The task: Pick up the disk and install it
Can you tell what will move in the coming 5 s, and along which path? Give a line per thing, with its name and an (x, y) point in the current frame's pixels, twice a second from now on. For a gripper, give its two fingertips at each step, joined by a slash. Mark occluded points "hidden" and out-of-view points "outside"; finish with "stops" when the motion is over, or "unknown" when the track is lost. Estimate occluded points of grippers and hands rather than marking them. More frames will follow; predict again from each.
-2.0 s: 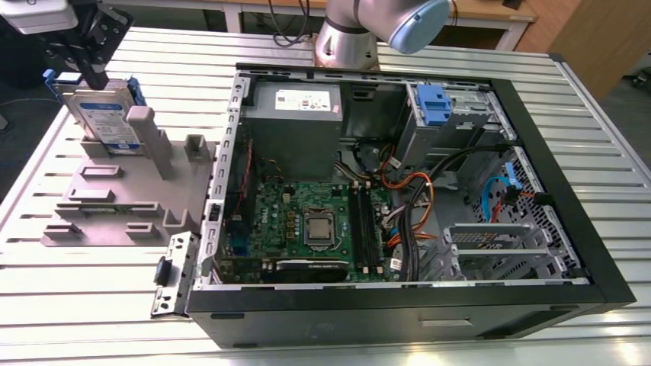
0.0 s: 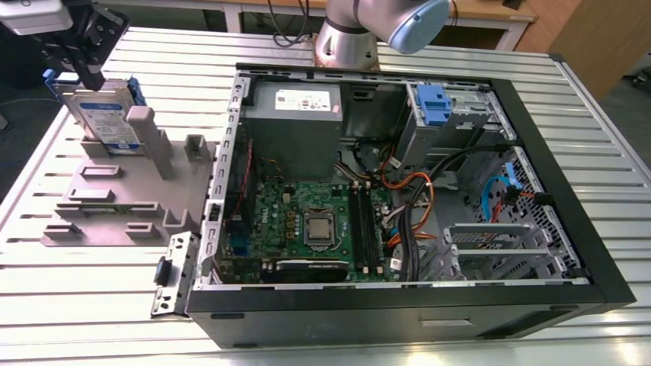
gripper: (99, 85)/(98, 85) (97, 85)/(97, 85) (96, 85)/(96, 84) (95, 84)/(95, 84) (95, 84)/(94, 84) (93, 84)/(92, 84) (90, 84)/(89, 83) (86, 81)/(86, 81) (81, 80)/(81, 80) (76, 80)/(76, 80) (72, 79)/(72, 79)

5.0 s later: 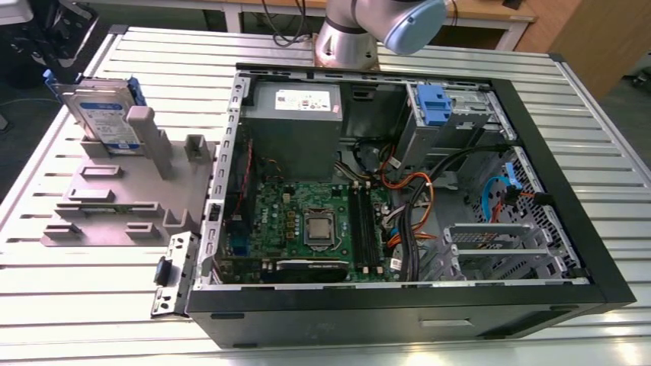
gripper: (72, 79)/(72, 79) (68, 79)/(67, 79) (65, 79)/(64, 79) (63, 79)/(62, 78) (63, 78)/(62, 78) (62, 79)/(62, 78) (62, 77)/(62, 77) (66, 72)/(65, 72) (69, 70)/(68, 70) (70, 67)/(69, 67) (66, 64)/(66, 64)

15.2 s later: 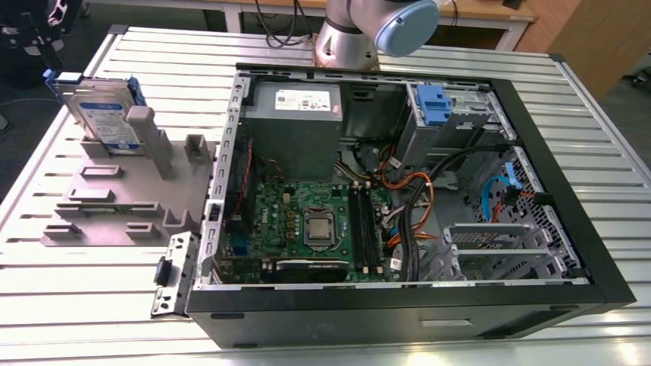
gripper: (58, 66)/(58, 67) (58, 67)/(58, 67) (58, 67)/(58, 67) (58, 67)/(57, 67) (58, 67)/(57, 67) (60, 68)/(59, 68) (68, 69)/(68, 69) stops

